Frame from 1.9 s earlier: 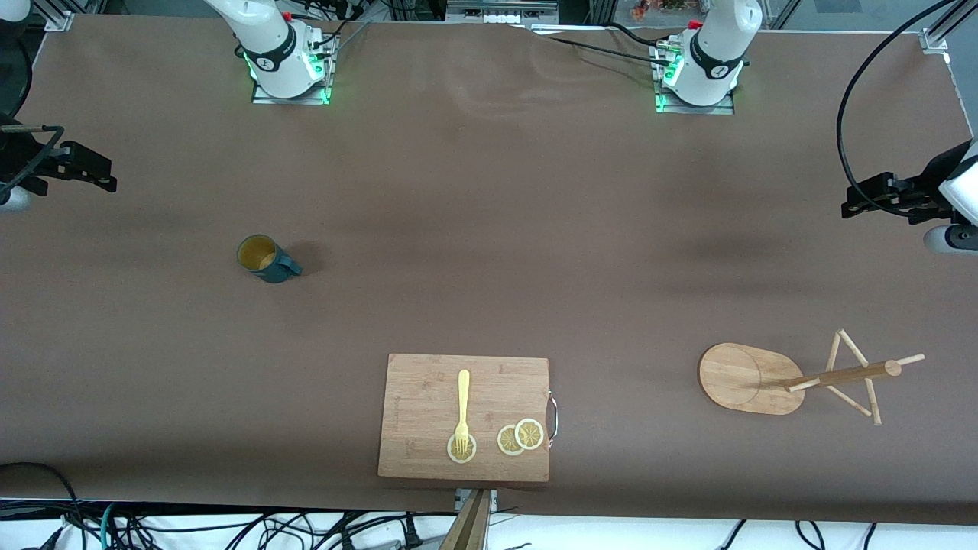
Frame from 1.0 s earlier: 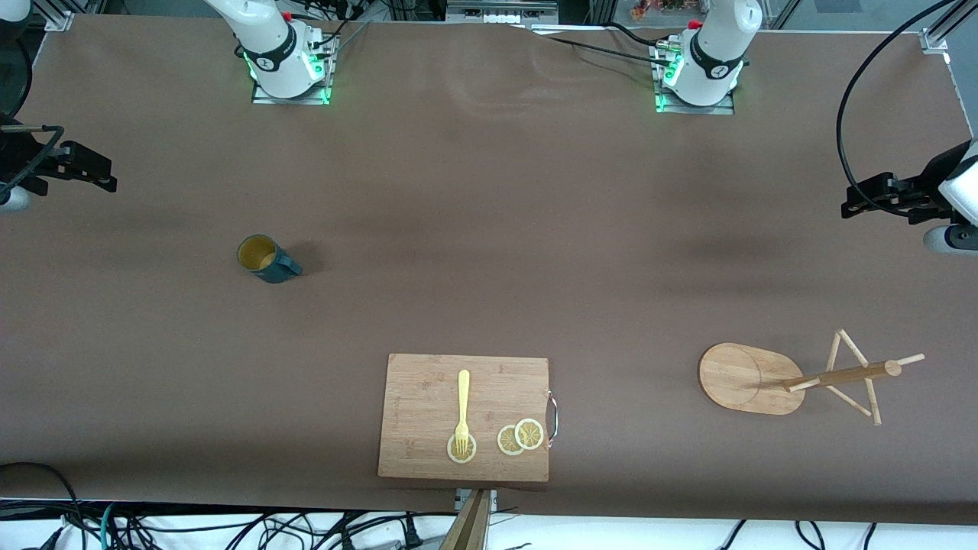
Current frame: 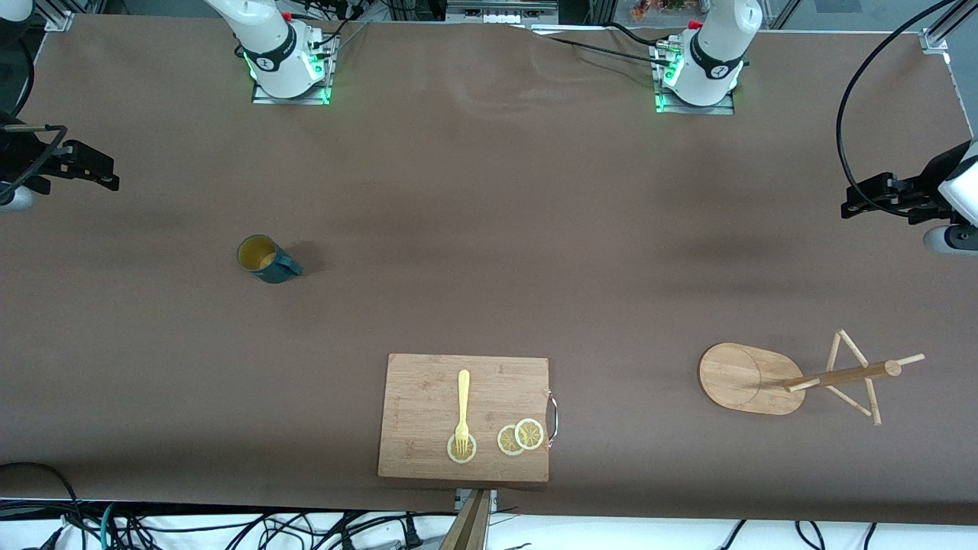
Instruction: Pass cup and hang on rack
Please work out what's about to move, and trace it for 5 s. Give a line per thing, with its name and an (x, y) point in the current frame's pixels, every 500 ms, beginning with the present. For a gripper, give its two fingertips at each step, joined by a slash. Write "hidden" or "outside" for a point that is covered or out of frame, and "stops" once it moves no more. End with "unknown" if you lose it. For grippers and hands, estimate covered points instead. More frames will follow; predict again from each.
teal mug with yellow interior: (267, 260) (267, 260) (267, 260) (267, 260) (267, 260) (267, 260) (269, 261) (280, 262) (357, 261) (491, 260) (554, 263)
robot's left gripper: (845, 211)/(906, 217) (845, 212)/(906, 217) (845, 212)/(906, 217) (842, 212)/(903, 217) (841, 212)/(902, 218) (839, 214)/(900, 220) (838, 214)/(899, 220) (838, 214)/(899, 220) (836, 214)/(897, 220) (834, 214)/(895, 220) (814, 212)/(872, 221)
robot's right gripper: (50, 188)/(113, 185) (64, 181)/(126, 176) (134, 176)/(188, 167) (167, 213)/(217, 211) (195, 245)/(240, 245) (222, 260)/(259, 261) (249, 262)/(254, 262) (246, 265)/(247, 265) (322, 269)/(324, 269) (482, 262)/(484, 262) (528, 272)/(531, 271)

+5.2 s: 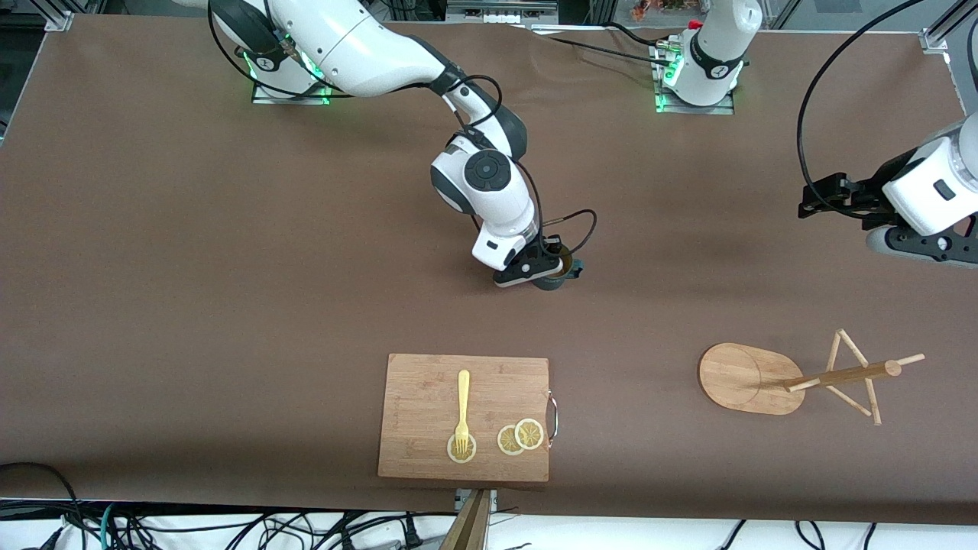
robot's left gripper: (802, 211)/(860, 222) (760, 205)/(811, 226) (706, 183)/(730, 229) (652, 211)/(657, 257) (610, 217)/(615, 260) (597, 228)/(603, 267) (588, 239)/(593, 276) (582, 252)/(588, 289) (575, 249)/(580, 286) (570, 247)/(573, 283) (563, 258)/(564, 274)
robot's right gripper: (530, 273)/(543, 270) (493, 269)/(536, 260) (353, 234)/(406, 227) (184, 207)/(245, 200) (103, 188)/(166, 178) (82, 203)/(138, 189) (40, 205)/(106, 192) (38, 184)/(97, 181) (47, 187)/(107, 182) stops

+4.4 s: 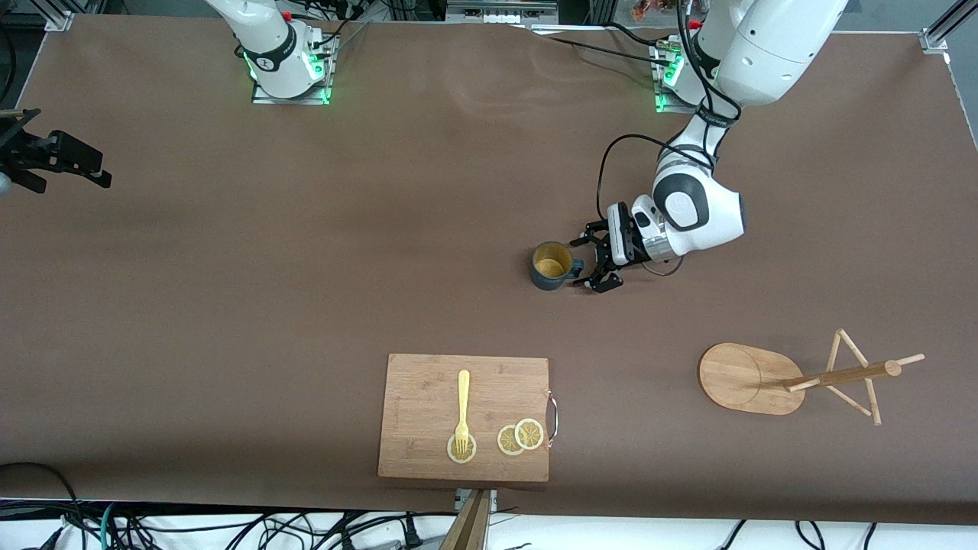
teal mug with yellow interior: (553, 266) (552, 265) (551, 265) (559, 278) (601, 264) (659, 235) (704, 235) (747, 240) (788, 246) (797, 275) (806, 303)
robot's left gripper: (571, 247)/(575, 284) (564, 255)/(566, 277) (564, 266)/(566, 274) (567, 271)/(570, 279) (604, 257)/(608, 266) (668, 217)/(670, 226) (725, 181)/(727, 189) (772, 188)/(774, 192) (785, 211)/(784, 213) (793, 245)/(790, 246) (805, 274)/(800, 275)

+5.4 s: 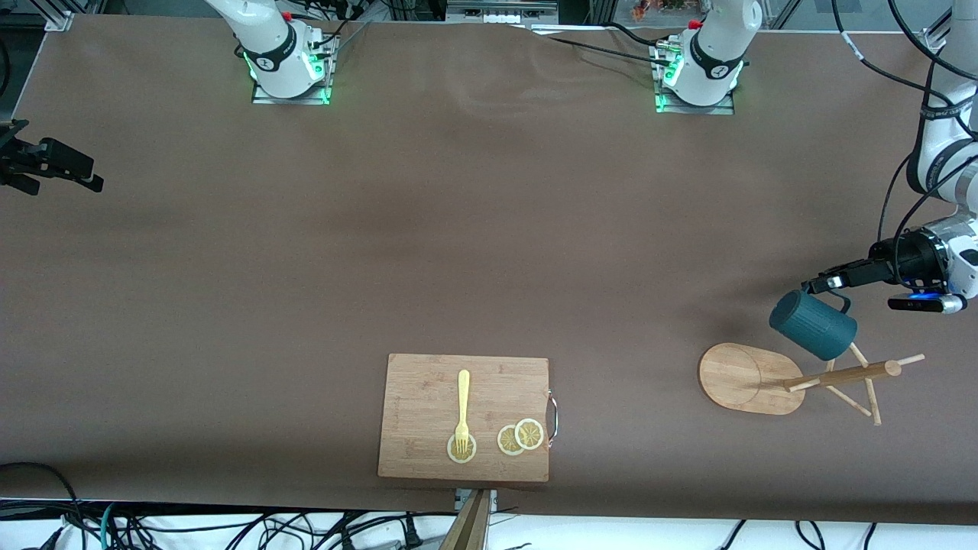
teal mug with yellow interior: (813, 324) (824, 331) (836, 339) stops
robot's left gripper: (811, 288)/(804, 289) (828, 297)/(820, 297) (833, 304)/(825, 304) (836, 307)/(827, 307) (834, 309)/(820, 309) (841, 294)/(807, 297) (837, 251)/(806, 258) (840, 209)/(821, 218) (819, 198)/(830, 206) (824, 224)/(866, 234) (870, 235)/(928, 246)

